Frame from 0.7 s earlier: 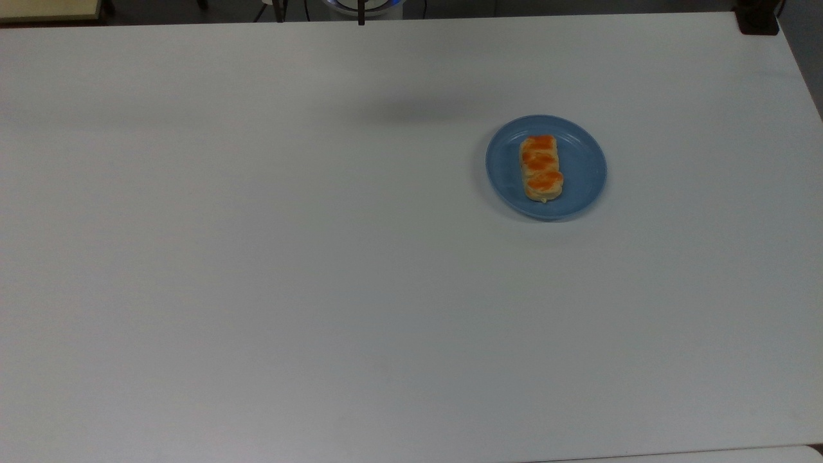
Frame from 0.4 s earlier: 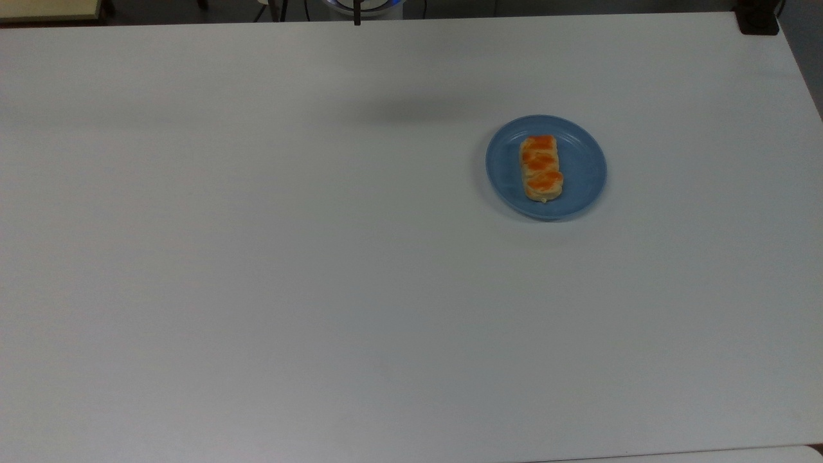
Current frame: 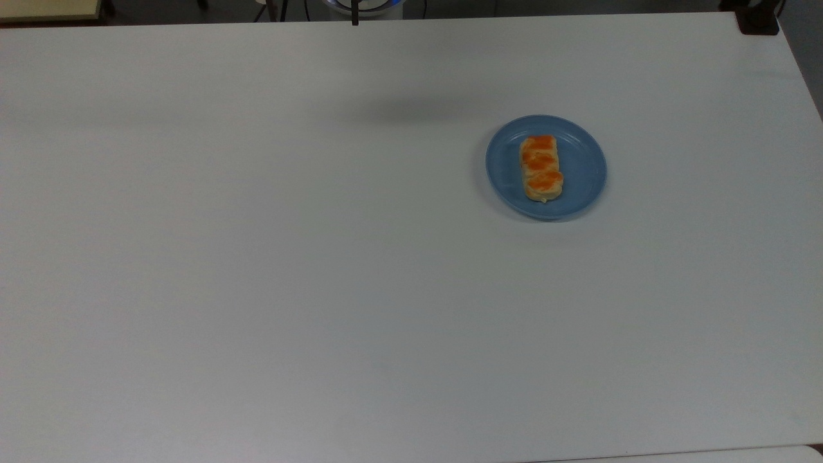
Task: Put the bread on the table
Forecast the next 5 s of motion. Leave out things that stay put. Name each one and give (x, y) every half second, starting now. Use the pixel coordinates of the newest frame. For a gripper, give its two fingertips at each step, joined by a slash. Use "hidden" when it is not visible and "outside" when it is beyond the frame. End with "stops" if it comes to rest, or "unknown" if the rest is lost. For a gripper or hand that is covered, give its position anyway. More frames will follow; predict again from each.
golden-brown bread: (541, 168) (541, 168) (541, 168) (541, 168) (541, 168) (544, 168) (544, 168) (548, 144) (532, 112) (428, 116) (370, 132)
black two-finger gripper: (273, 21)/(355, 24) (311, 24)/(392, 23) (462, 10)/(539, 8) (503, 91)/(568, 87) (517, 147)/(574, 143) (523, 164)/(569, 163) (529, 167)/(561, 165) (534, 142)/(562, 138) (518, 108)/(547, 104) (413, 108)/(442, 106) (355, 127)/(382, 124)

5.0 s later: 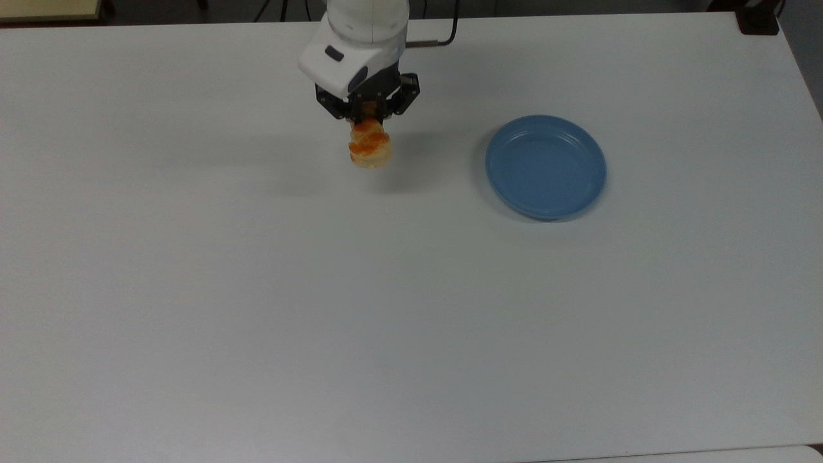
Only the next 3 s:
golden-brown bread: (369, 132) (366, 165) (363, 181) stops
black two-finger gripper: (354, 127)/(381, 125) (348, 163)/(382, 160) (339, 181)/(388, 177) (326, 162)/(389, 158) (302, 106)/(375, 106) (278, 45)/(358, 49) (272, 29)/(353, 33)

